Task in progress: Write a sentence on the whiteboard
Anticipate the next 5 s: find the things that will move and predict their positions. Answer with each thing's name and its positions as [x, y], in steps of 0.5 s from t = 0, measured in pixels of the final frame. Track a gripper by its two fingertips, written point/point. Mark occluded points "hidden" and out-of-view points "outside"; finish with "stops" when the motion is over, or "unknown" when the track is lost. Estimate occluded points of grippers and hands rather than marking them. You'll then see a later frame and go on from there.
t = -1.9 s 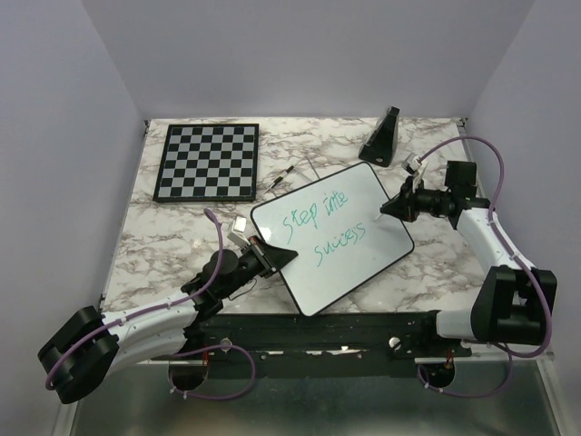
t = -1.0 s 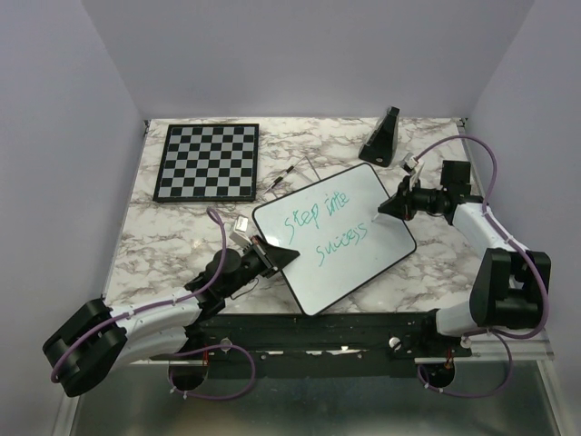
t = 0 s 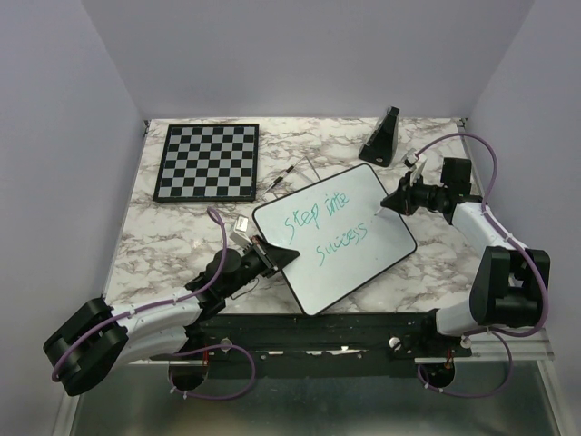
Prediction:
white marker pen: [384, 204] [385, 209] [384, 212] [383, 209] [383, 203] [387, 199] [390, 195] [390, 194] [390, 194] [389, 195] [389, 200]

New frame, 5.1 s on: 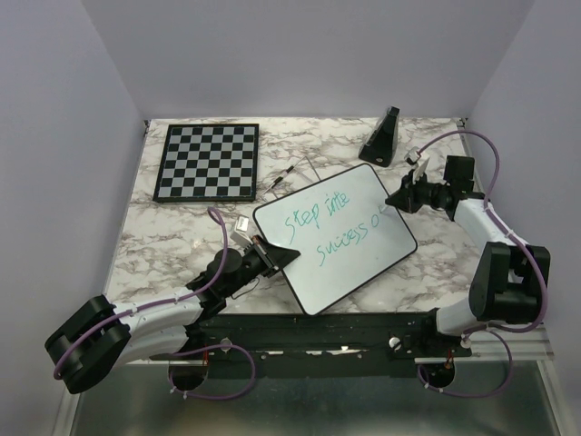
white marker pen: [389, 202] [390, 213] [390, 209] [389, 204] [389, 200] [392, 197] [393, 194] [394, 191] [394, 195] [393, 203] [393, 211]
robot's right gripper: [387, 200]/[388, 199] [388, 212]/[389, 211] [386, 211]/[387, 210] [386, 199]/[387, 198] [386, 199]/[388, 198] [391, 195]/[392, 195] [395, 188]/[396, 188] [394, 188]/[395, 187] [391, 190]/[392, 189] [392, 197]/[393, 196] [392, 210]/[393, 209]

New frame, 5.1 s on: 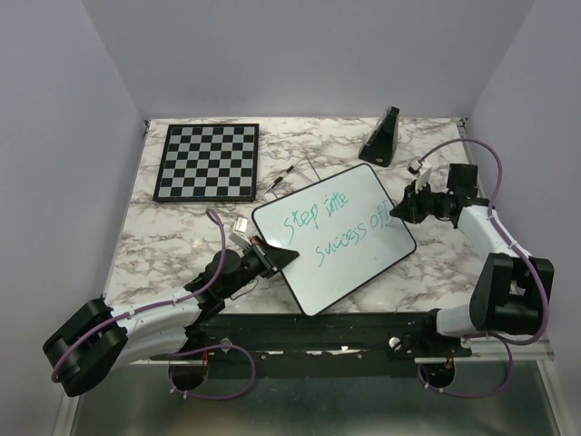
whiteboard: [335, 233] [335, 233] [335, 233] [334, 233] [335, 226] [332, 208] [324, 185] [305, 165] [294, 160] [289, 162] [283, 153]
white marker pen: [393, 213] [393, 206] [395, 198] [400, 190] [407, 187] [411, 196] [410, 201] [408, 204] stops
robot's left gripper: [298, 252]/[298, 252] [298, 252]/[298, 252] [298, 252]/[298, 252] [297, 252]/[297, 252] [298, 245]/[298, 245] [291, 220]/[291, 220] [290, 193]/[290, 193] [264, 180]/[264, 180] [260, 172]/[260, 172] [257, 168]/[257, 168] [252, 160]/[252, 160]
robot's right gripper: [391, 212]/[392, 211] [391, 199]/[393, 198] [392, 197]/[393, 196] [394, 190]/[396, 189] [400, 187]/[401, 185] [408, 195]/[409, 193] [406, 199]/[407, 197] [404, 201]/[405, 199] stops

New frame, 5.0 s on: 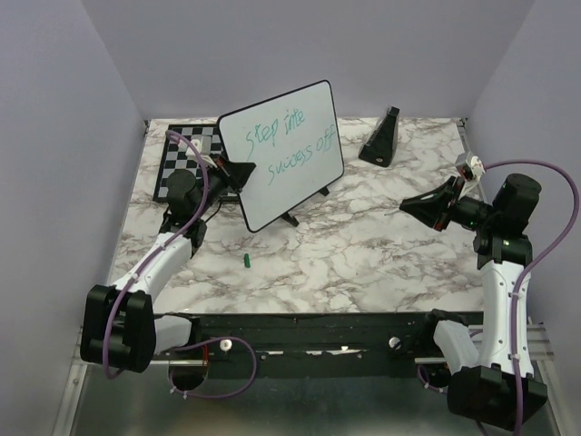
whiteboard: [283, 153] [280, 156] [278, 164] [277, 166] [275, 168] [273, 171] [272, 173] stops
robot's left gripper: [252, 161]/[252, 161] [249, 165]/[249, 165] [246, 182]/[246, 182] [246, 187]/[246, 187] [244, 192]/[244, 192] [242, 203]/[245, 203] [237, 211]/[248, 212] [230, 205]/[250, 208] [214, 206]/[236, 208] [215, 231]/[236, 223] [223, 247]/[240, 237]

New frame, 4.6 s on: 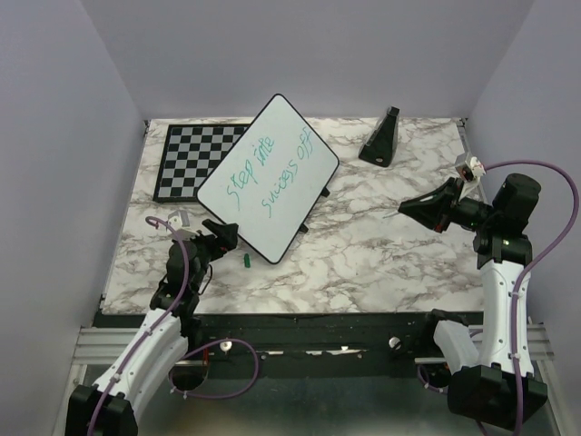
robot's left gripper: [215, 233]/[235, 224] [226, 249]/[242, 241] [234, 266]/[243, 262] [240, 263]/[249, 260] [242, 262]/[249, 260] [252, 267]/[255, 267] [280, 274]/[281, 274] [310, 277]/[314, 279] [306, 273]/[312, 276] [304, 270]/[312, 275] [298, 270]/[307, 274]

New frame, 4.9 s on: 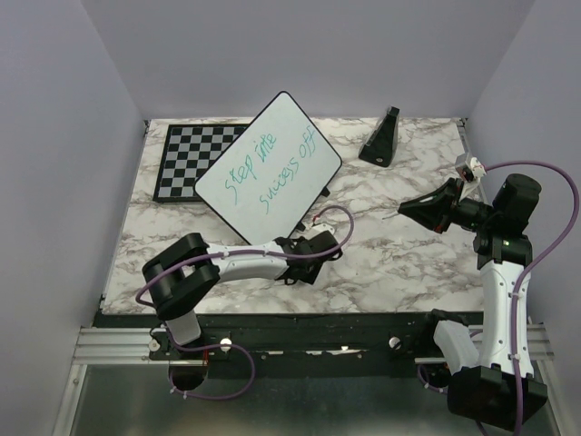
white marker pen: [406, 209] [406, 209] [406, 209] [403, 210] [399, 212] [369, 228] [360, 229] stops
green marker cap: hidden hidden hidden hidden hidden hidden [341, 247] [341, 247] [471, 244] hidden hidden
robot's left gripper: [300, 270]/[310, 274] [297, 267]/[308, 272] [302, 265]/[305, 268] [304, 269]/[304, 269] [315, 257]/[315, 257] [338, 247]/[338, 247] [344, 247]/[344, 247] [344, 248]/[344, 248] [344, 248]/[344, 248] [342, 250]/[342, 250] [337, 249]/[337, 249]
robot's right gripper: [401, 206]/[401, 205] [401, 206]/[401, 204] [401, 206]/[401, 204] [400, 206]/[401, 204] [395, 207]/[395, 206] [361, 225]/[362, 224] [355, 228]/[355, 227] stops

